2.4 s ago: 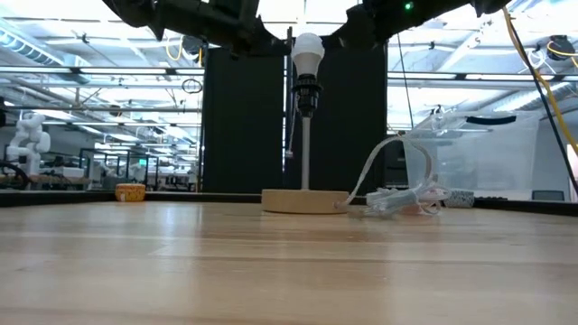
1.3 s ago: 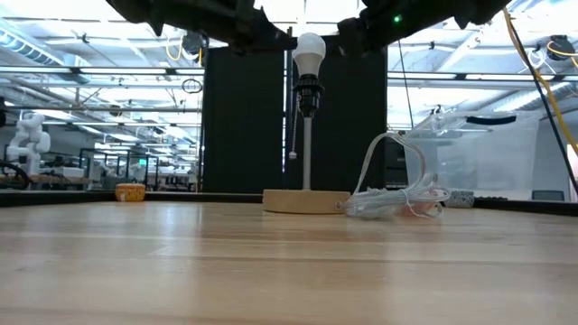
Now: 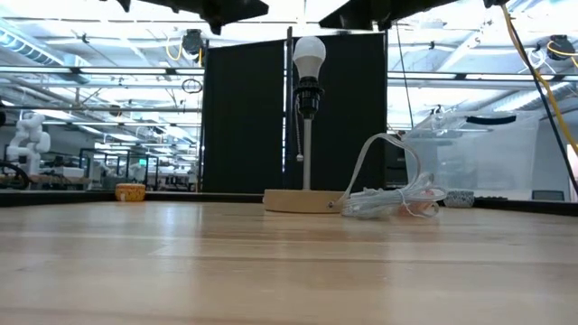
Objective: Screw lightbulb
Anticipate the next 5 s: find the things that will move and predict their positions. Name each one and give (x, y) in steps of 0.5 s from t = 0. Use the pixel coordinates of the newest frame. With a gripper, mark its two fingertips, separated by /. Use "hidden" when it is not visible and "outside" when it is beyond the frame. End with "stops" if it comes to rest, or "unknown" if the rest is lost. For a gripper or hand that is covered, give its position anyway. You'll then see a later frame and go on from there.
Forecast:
white light bulb: (309, 56) (309, 56) (309, 56) (309, 56) (309, 56) (309, 56) (310, 56) (315, 46) stops
robot's left gripper: (268, 6)/(268, 6) (213, 12)/(213, 12) (212, 32)/(212, 32) (248, 90)/(249, 88) (293, 123)/(301, 117) (318, 130)/(326, 124) (325, 129)/(326, 128) (333, 133)/(334, 132) stops
robot's right gripper: (322, 22)/(322, 22) (374, 12)/(374, 12) (400, 31)/(400, 31) (397, 2)/(397, 3) outside outside outside outside (328, 5)/(338, 21) (312, 21)/(328, 39) (289, 27)/(311, 42)

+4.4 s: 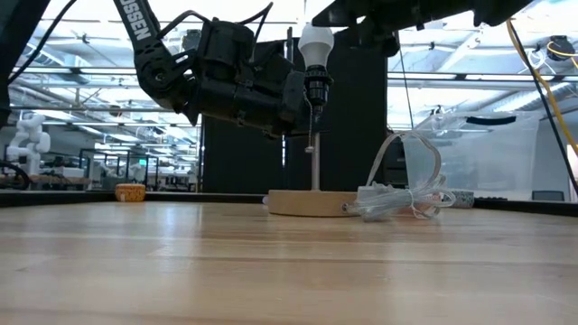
white light bulb: (316, 44) (314, 43) (318, 40) (321, 38) (321, 35) (321, 32) (317, 39) (312, 46) (311, 44) (309, 40) (314, 36)
robot's right gripper: (314, 21)/(330, 37) (295, 24)/(316, 42) (293, 31)/(311, 42) (299, 24)/(308, 36) (305, 13)/(299, 26) outside/(302, 13) outside (302, 19)/(318, 32) (299, 32)/(311, 39) (299, 31)/(301, 35) (312, 20)/(308, 30)

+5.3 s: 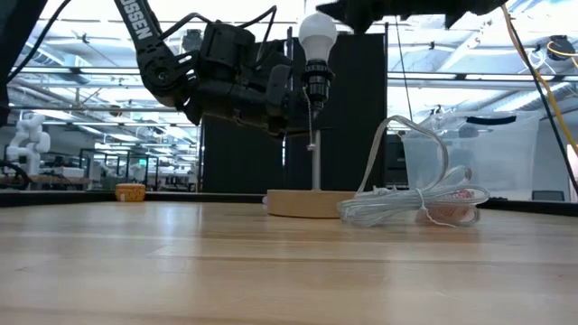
white light bulb: (318, 37) (315, 41) (311, 45) (308, 49) (309, 49) (311, 47) (314, 41) stops
robot's left gripper: (333, 141)/(334, 139) (326, 145)/(327, 144) (321, 146)/(322, 145) (321, 145)/(323, 144) (321, 145)/(323, 145) (324, 146)/(325, 145) (332, 143)/(333, 142) stops
robot's right gripper: outside/(317, 3) outside/(342, 9) (305, 18)/(329, 32) (300, 33)/(326, 45) (292, 35)/(315, 47) (299, 35)/(311, 44) (304, 22)/(303, 34) (305, 7)/(302, 24) outside/(321, 7) (295, 14)/(320, 28) (289, 29)/(311, 39)

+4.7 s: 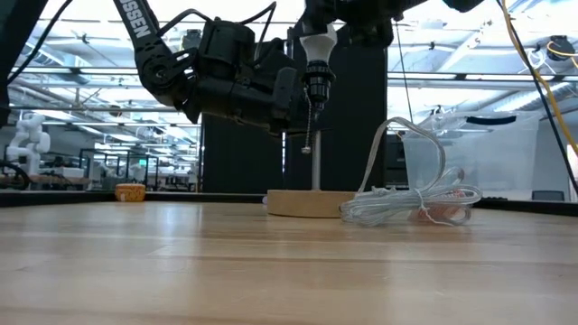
robot's right gripper: (295, 32)/(324, 42) (288, 27)/(305, 34) (290, 26)/(295, 35) (308, 18)/(299, 28) outside/(297, 11) outside outside (308, 8)/(333, 20) (299, 17)/(326, 28) (299, 22)/(314, 28) (300, 23)/(309, 31)

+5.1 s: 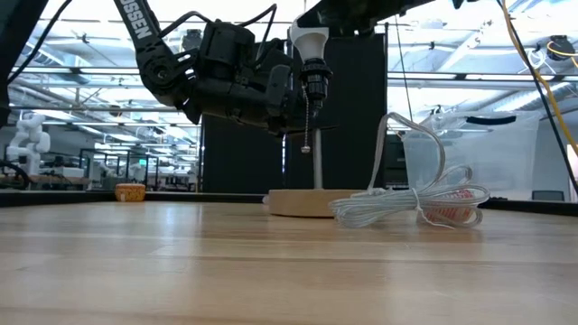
robot's right gripper: (300, 21)/(308, 30) (308, 4)/(317, 18) outside outside (402, 29)/(396, 55) (357, 32)/(357, 58) (318, 33)/(321, 58) (295, 28)/(301, 51) (310, 30)/(315, 49) (317, 38)/(322, 55) (322, 21)/(326, 43)

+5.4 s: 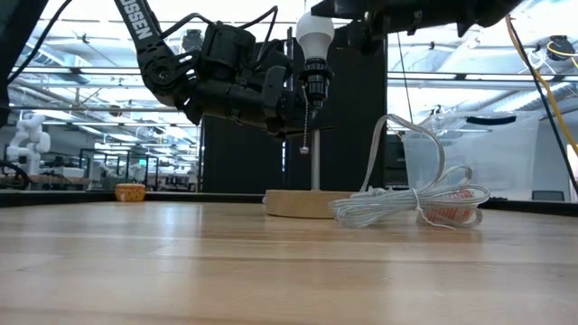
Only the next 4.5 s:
white light bulb: (315, 35) (315, 27) (315, 20) (315, 13) (314, 12) (312, 15) (311, 32) (309, 49) stops
bundled white power cord: (412, 193) (405, 193) (398, 193) (391, 192) (387, 192) (382, 192) (378, 193) stops
robot's left gripper: (332, 144)/(332, 143) (332, 143)/(332, 142) (331, 138)/(331, 137) (328, 129)/(327, 128) (330, 127)/(328, 126) (331, 129)/(330, 128) (332, 136)/(333, 136) (319, 139)/(321, 139) stops
robot's right gripper: (313, 9)/(317, 34) (304, 20)/(307, 33) (313, 10)/(306, 24) outside/(306, 2) outside/(306, 3) outside (334, 9)/(338, 26) (308, 18)/(326, 34) (292, 38)/(319, 53) (276, 52)/(306, 62)

